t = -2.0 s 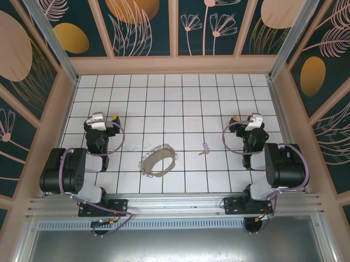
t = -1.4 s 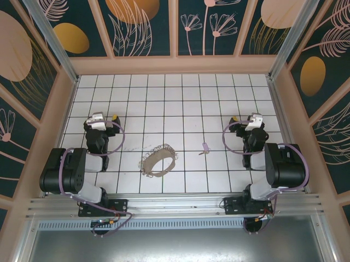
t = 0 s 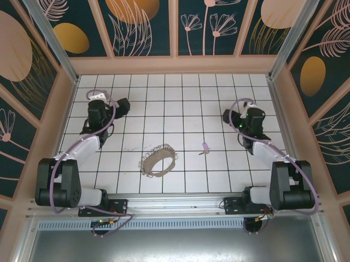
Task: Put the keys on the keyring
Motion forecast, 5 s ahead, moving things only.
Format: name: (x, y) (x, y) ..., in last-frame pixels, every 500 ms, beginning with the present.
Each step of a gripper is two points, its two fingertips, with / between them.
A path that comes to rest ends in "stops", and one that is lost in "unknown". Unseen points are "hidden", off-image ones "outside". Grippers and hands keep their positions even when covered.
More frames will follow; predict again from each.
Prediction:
large oval metal keyring: (159, 160) (159, 160) (159, 160) (158, 160) (157, 159) (157, 159) (157, 159) (157, 159) (162, 153) (184, 125) (174, 120)
robot's left gripper: (109, 107)/(125, 100) (139, 120)/(154, 116) (138, 120)/(154, 116) (138, 123)/(153, 118) (137, 125)/(152, 121) (139, 126)/(154, 121) (140, 126)/(155, 122) (140, 126)/(155, 122) (144, 123)/(158, 120) (155, 106)/(165, 109) (167, 104)/(170, 107)
robot's right gripper: (227, 111)/(239, 116) (189, 135)/(196, 136) (175, 155)/(181, 155) (169, 153)/(175, 152) (167, 148)/(173, 148) (174, 155)/(179, 154) (173, 157)/(178, 156) (173, 155)/(174, 155) (176, 142)/(176, 142) (180, 116)/(180, 116) (181, 101)/(181, 101)

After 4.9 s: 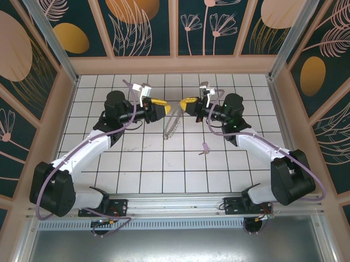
large oval metal keyring: (173, 121) (177, 117) (175, 117) (175, 117) (175, 117) (175, 118) (178, 120) (180, 122) (182, 123) (180, 124) (181, 117)
robot's left gripper: (166, 104)/(170, 107) (170, 102)/(171, 105) (171, 100)/(172, 103) (173, 101)/(174, 103) (174, 101)/(175, 104) (174, 102)/(174, 102) (176, 100)/(176, 100) (177, 104)/(177, 104) (178, 107)/(178, 107) (178, 107)/(178, 107) (173, 97)/(176, 101)
robot's right gripper: (181, 102)/(181, 102) (179, 101)/(179, 101) (178, 101)/(178, 101) (177, 101)/(177, 101) (176, 102)/(176, 102) (176, 102)/(177, 101) (190, 97)/(192, 92) (189, 105)/(191, 101) (183, 109)/(184, 106) (181, 107)/(181, 107) (183, 102)/(183, 102)

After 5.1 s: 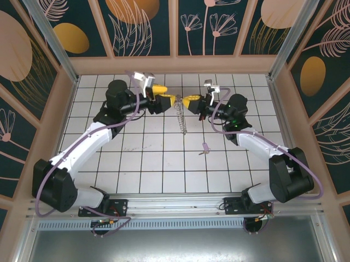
large oval metal keyring: (181, 114) (180, 107) (181, 100) (180, 100) (178, 100) (177, 100) (176, 101) (175, 102) (175, 103) (173, 107) (172, 111)
robot's left gripper: (167, 90)/(174, 97) (152, 73)/(166, 78) (160, 74)/(171, 78) (169, 77)/(173, 82) (171, 79)/(173, 84) (173, 81)/(174, 84) (174, 82)/(174, 84) (174, 83)/(175, 84) (176, 87)/(176, 87) (170, 93)/(170, 93) (170, 98)/(170, 99)
robot's right gripper: (184, 100)/(184, 100) (188, 88)/(188, 88) (187, 82)/(187, 82) (188, 80)/(188, 79) (185, 80)/(185, 80) (182, 82)/(182, 82) (181, 82)/(181, 82) (179, 83)/(179, 83) (187, 81)/(188, 75) (197, 85)/(203, 82) (194, 96)/(199, 93)

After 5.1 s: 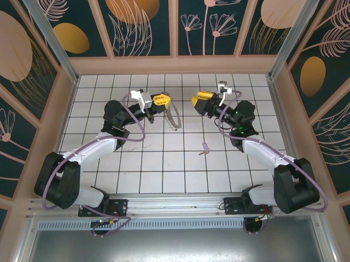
large oval metal keyring: (171, 112) (173, 114) (168, 109) (167, 111) (165, 113) stops
robot's left gripper: (170, 99)/(170, 99) (170, 99)/(170, 99) (164, 94)/(164, 94) (161, 98)/(161, 98) stops
robot's right gripper: (193, 97)/(198, 93) (195, 103)/(201, 102) (207, 126)/(214, 129) (208, 143)/(215, 145) (205, 145)/(211, 147) (204, 148)/(209, 149) (203, 149)/(210, 151) (205, 147)/(211, 148) (205, 149)/(210, 150) (208, 149)/(208, 149) (207, 144)/(207, 144)

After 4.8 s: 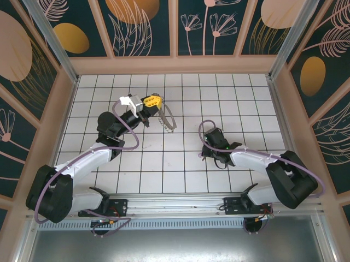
large oval metal keyring: (165, 113) (167, 115) (168, 116) (173, 119) (180, 120) stops
key with purple tag: (202, 156) (201, 138) (200, 119) (195, 106) (185, 109) (181, 109) (185, 108) (186, 108) (184, 109) stops
robot's left gripper: (160, 99)/(160, 99) (160, 99)/(160, 99) (165, 102)/(165, 102) (171, 104)/(171, 104) (177, 106)/(177, 106) stops
robot's right gripper: (208, 148)/(208, 148) (206, 135)/(206, 135) (202, 110)/(202, 110) (194, 97)/(194, 97) (186, 102)/(186, 102) (181, 102)/(181, 102) (181, 103)/(181, 103) (190, 101)/(190, 101) (185, 103)/(185, 103) (182, 102)/(182, 102) (181, 101)/(181, 101)

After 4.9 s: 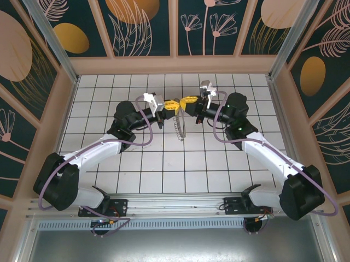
large oval metal keyring: (179, 120) (181, 119) (182, 119) (179, 116) (180, 117) (184, 118) (184, 114) (182, 114) (185, 116) stops
key with purple tag: (181, 109) (183, 108) (183, 109) (182, 107) (182, 107) (186, 107) stops
robot's left gripper: (179, 105)/(179, 105) (179, 105)/(179, 105) (179, 104)/(179, 104) (178, 101)/(178, 101) (180, 102)/(180, 102) (183, 102)/(183, 102) (184, 98)/(184, 98) stops
robot's right gripper: (181, 101)/(181, 101) (184, 101)/(184, 101) (184, 102)/(184, 102) (190, 107)/(193, 104) (191, 106)/(194, 100) (194, 98)/(197, 94) (198, 99)/(199, 94) (191, 101)/(193, 96) (190, 100)/(191, 97) stops

